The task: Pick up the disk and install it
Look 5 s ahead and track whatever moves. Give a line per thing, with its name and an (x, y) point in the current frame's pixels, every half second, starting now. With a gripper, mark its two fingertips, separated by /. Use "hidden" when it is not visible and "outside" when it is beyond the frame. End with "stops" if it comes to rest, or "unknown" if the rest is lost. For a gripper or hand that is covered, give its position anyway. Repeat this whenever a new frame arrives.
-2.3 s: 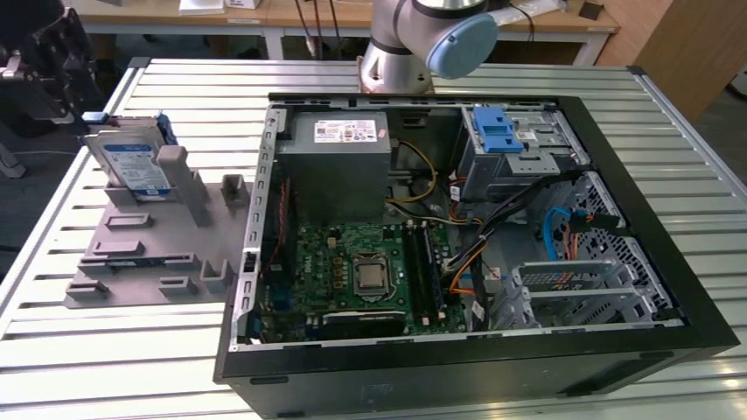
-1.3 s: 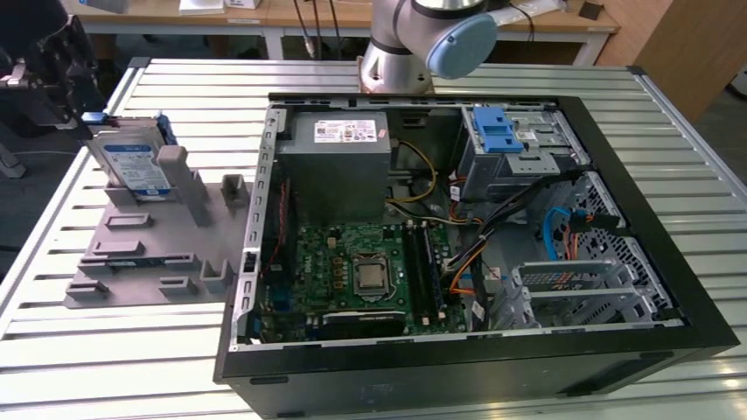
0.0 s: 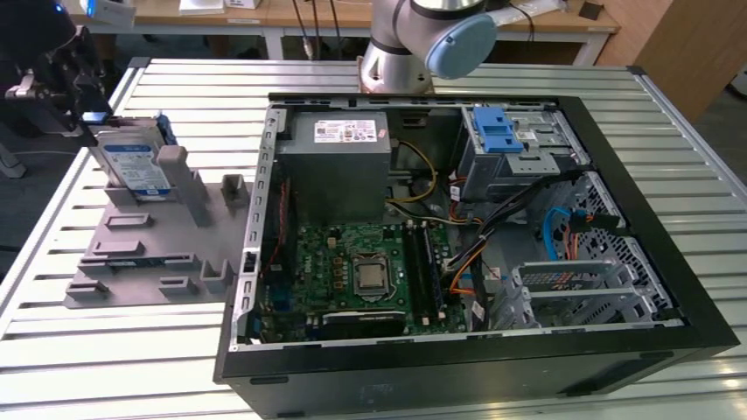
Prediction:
gripper: (107, 120)/(93, 149) (109, 125)/(96, 151) (109, 128)/(97, 153) (110, 132)/(100, 154) (111, 134)/(101, 154) stops

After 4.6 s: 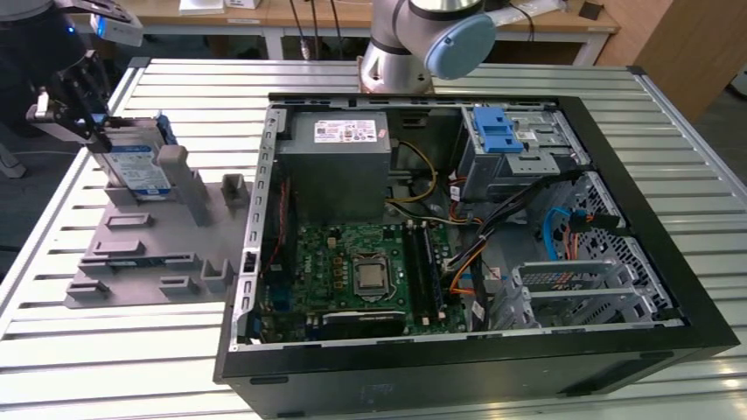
hard disk in blue caddy: (137, 159) (137, 159) (137, 159) (137, 159) (136, 158) (135, 156) (132, 152) (130, 148) stops
gripper: (111, 140)/(105, 154) (112, 140)/(105, 154) (111, 139)/(104, 153) (112, 136)/(103, 154) (111, 138)/(103, 153) (109, 135)/(102, 149) (106, 130)/(98, 144) (102, 125)/(95, 139) stops

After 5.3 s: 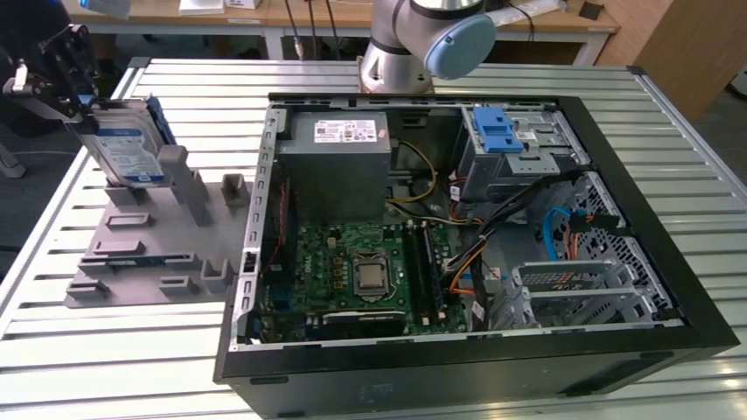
hard disk in blue caddy: (127, 144) (126, 142) (126, 142) (126, 142) (125, 141) (124, 140) (123, 138) (121, 135) (120, 133) stops
gripper: (100, 121)/(92, 135) (100, 120)/(92, 134) (99, 120)/(92, 134) (99, 120)/(92, 134) (99, 119)/(91, 133) (97, 117)/(89, 131) (96, 114)/(88, 128) (94, 112)/(86, 126) (93, 110)/(85, 124) stops

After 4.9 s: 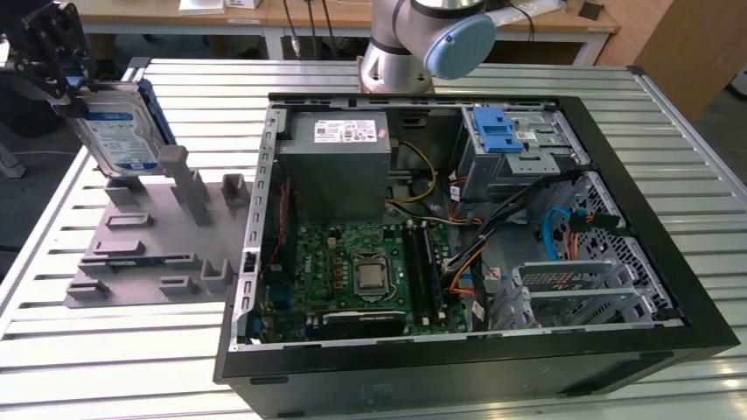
hard disk in blue caddy: (118, 129) (117, 127) (116, 125) (115, 122) (113, 119) (112, 116) (111, 114) (110, 111) (108, 108) stops
gripper: (90, 105)/(82, 119) (89, 103)/(80, 117) (87, 100)/(78, 114) (85, 97)/(76, 111) (83, 93)/(74, 108) (81, 90)/(72, 105) (79, 87)/(70, 101) (77, 84)/(67, 98) (75, 80)/(65, 94) stops

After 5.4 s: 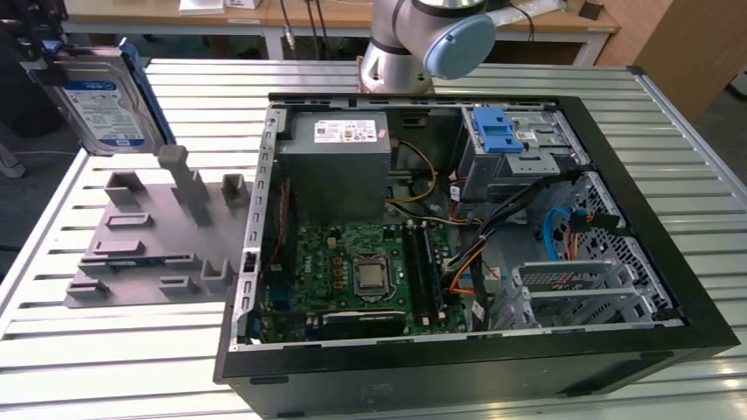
hard disk in blue caddy: (105, 102) (103, 98) (102, 95) (100, 91) (98, 86) (97, 83) (94, 78) (92, 74) (89, 70) (86, 67) (83, 61)
gripper: (71, 74)/(61, 88) (69, 71)/(59, 85) (66, 67)/(56, 81) (63, 62)/(53, 76) (60, 57)/(49, 71) (58, 53)/(47, 67) (55, 49)/(44, 63) (52, 44)/(41, 58) (49, 40)/(38, 53) (47, 36)/(35, 49) (43, 29)/(30, 43)

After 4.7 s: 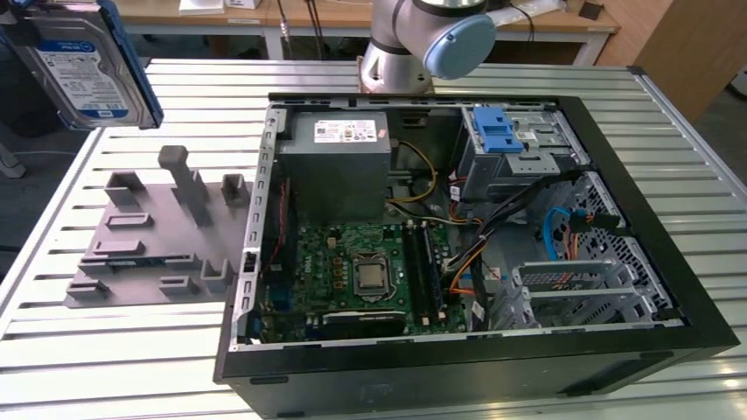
hard disk in blue caddy: (85, 65) (81, 58) (74, 45) (69, 35) (64, 26) (60, 19) (59, 18) (58, 18) (55, 23) (51, 29) (48, 34)
gripper: (45, 34)/(33, 47) (40, 26)/(28, 39) (32, 12)/(19, 25) outside/(10, 12) outside/(4, 3) outside outside outside outside outside outside

